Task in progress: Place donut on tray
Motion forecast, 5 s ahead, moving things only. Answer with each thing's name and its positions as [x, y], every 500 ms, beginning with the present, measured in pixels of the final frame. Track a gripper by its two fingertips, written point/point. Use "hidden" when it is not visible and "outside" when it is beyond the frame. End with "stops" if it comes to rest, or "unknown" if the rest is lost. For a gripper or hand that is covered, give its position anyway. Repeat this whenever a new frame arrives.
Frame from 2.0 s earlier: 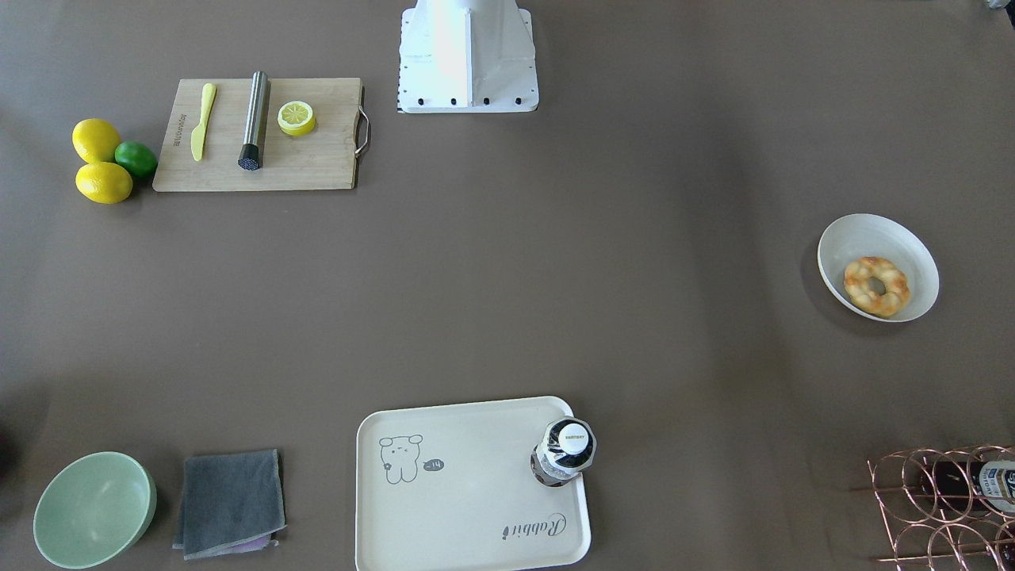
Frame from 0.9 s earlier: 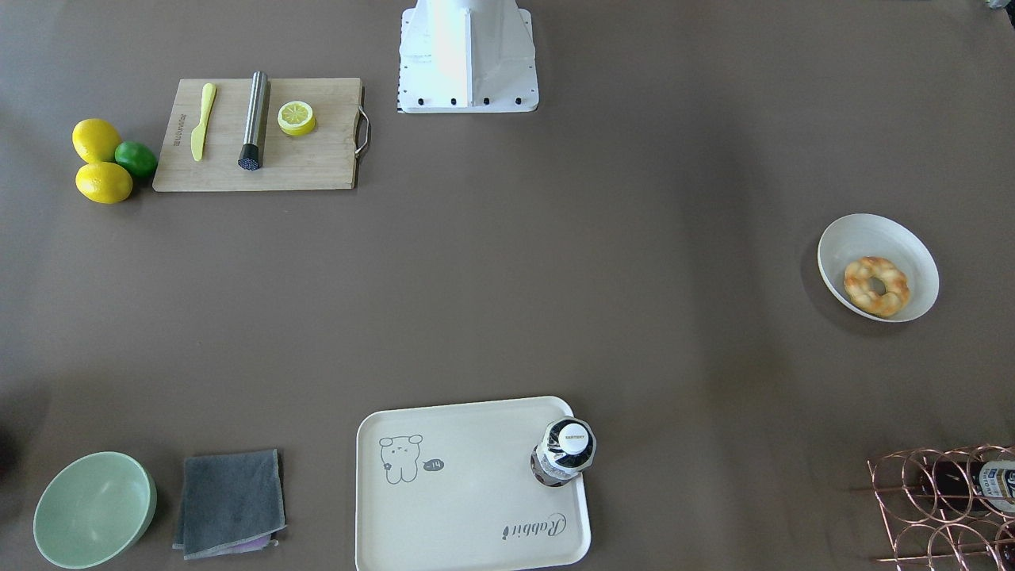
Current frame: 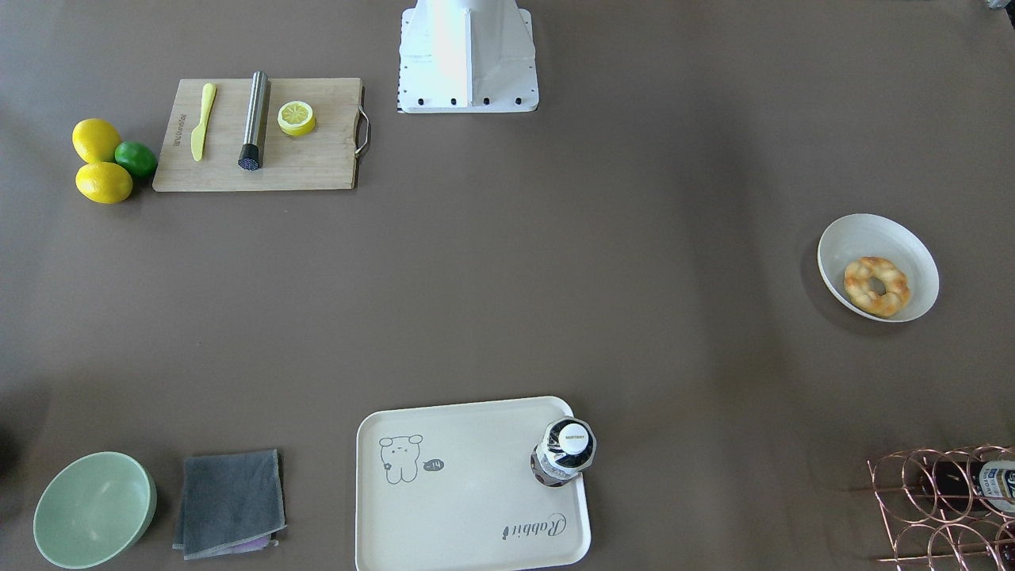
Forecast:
robot's left gripper: outside outside outside/[1012, 198] [994, 211]/[948, 207] [971, 221]/[926, 217] [969, 230]/[924, 225] [959, 260]/[911, 255] [951, 268]/[905, 263] [947, 268]/[907, 264] [935, 269]/[915, 267] [919, 270]/[917, 270]
robot's right gripper: outside outside outside outside outside outside outside [23, 276]/outside [57, 272]/outside [79, 273]/[19, 295] [85, 273]/[24, 296]

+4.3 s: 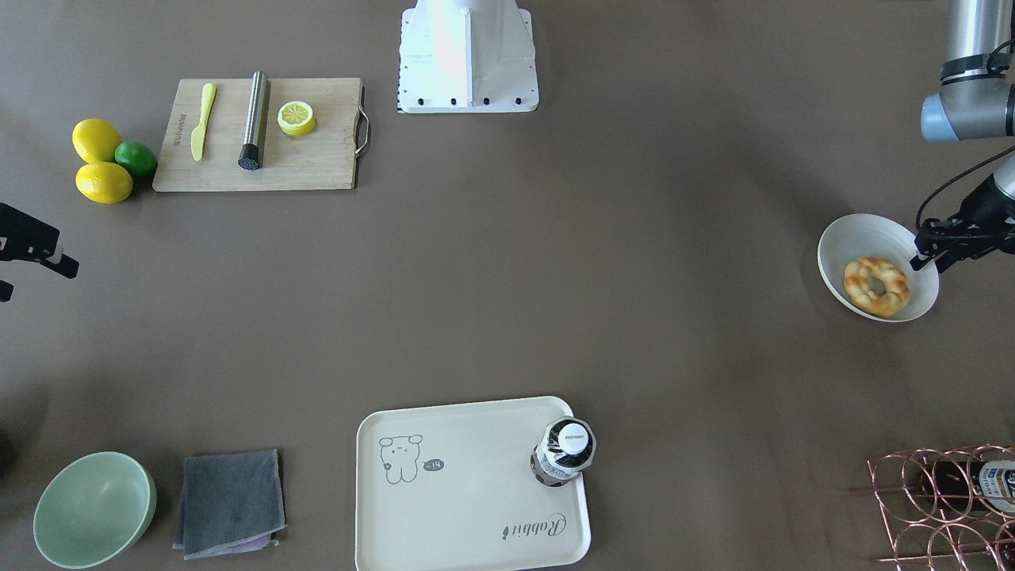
white plate: [877, 268] [866, 262] [856, 256] [830, 254] [758, 258] [649, 247] [540, 236] [468, 223] [428, 206] stops
golden twisted donut: [875, 285] [864, 280] [853, 275] [827, 274] [757, 280] [651, 270] [545, 260] [475, 246] [436, 230] stops
robot's left gripper: [941, 269]/[911, 266] [924, 269]/[922, 269] [907, 264]/[905, 264] [892, 246]/[891, 246] [823, 250]/[821, 250] [696, 235]/[694, 235] [587, 216]/[585, 217] [526, 196]/[524, 196] [496, 182]/[494, 182] stops
robot's right gripper: [74, 273]/[13, 295] [83, 273]/[22, 296] [91, 273]/[30, 298] [117, 271]/[56, 297] [192, 263]/[131, 286] [274, 244]/[217, 265] [318, 209]/[263, 235] [344, 183]/[291, 212] [365, 177]/[312, 204] [365, 188]/[327, 204] [363, 199]/[334, 210]

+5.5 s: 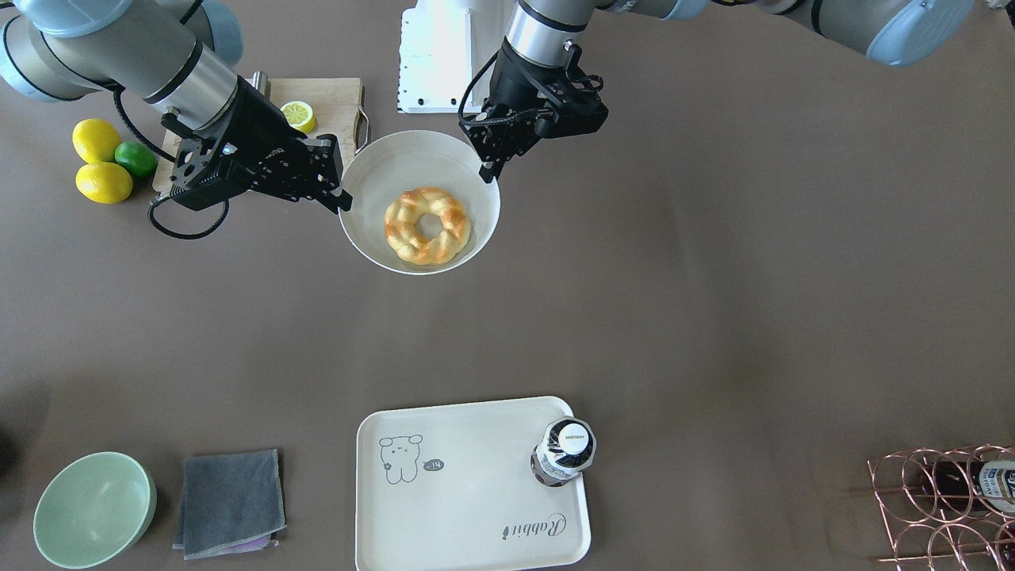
white plate: [419, 201] [423, 204] [427, 208] [417, 228] [398, 257] [378, 285] [385, 334] [407, 394] [429, 455] [439, 484] [444, 491]
golden twisted donut: [427, 225] [432, 226] [435, 233] [422, 253] [400, 282] [378, 311] [381, 359] [401, 420] [420, 480] [429, 510] [432, 515]
robot's left gripper: [489, 179]/[487, 179] [488, 178]/[486, 178] [505, 175]/[472, 181] [515, 166]/[462, 174] [518, 169]/[464, 177] [553, 184]/[499, 193] [701, 195]/[641, 205] [919, 199]/[849, 206] outside/[1008, 209] outside outside
robot's right gripper: [353, 205]/[340, 210] [348, 213]/[345, 214] [356, 219]/[354, 220] [353, 234]/[350, 235] [345, 245]/[342, 246] [308, 267]/[305, 266] [303, 304]/[301, 303] [326, 339]/[323, 338] [366, 414]/[364, 412] [375, 454]/[373, 453] [389, 451]/[387, 450]

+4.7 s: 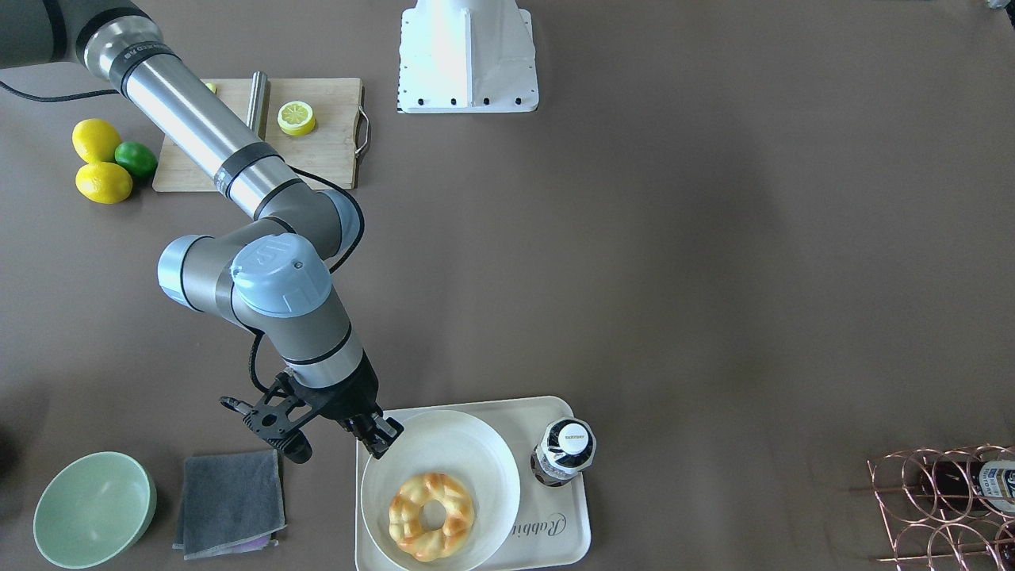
robot's right gripper: [381, 455]/[379, 453] [391, 450]/[388, 448] [389, 470]/[359, 454] [263, 435]/[214, 411] [69, 310]/outside outside outside outside outside outside outside

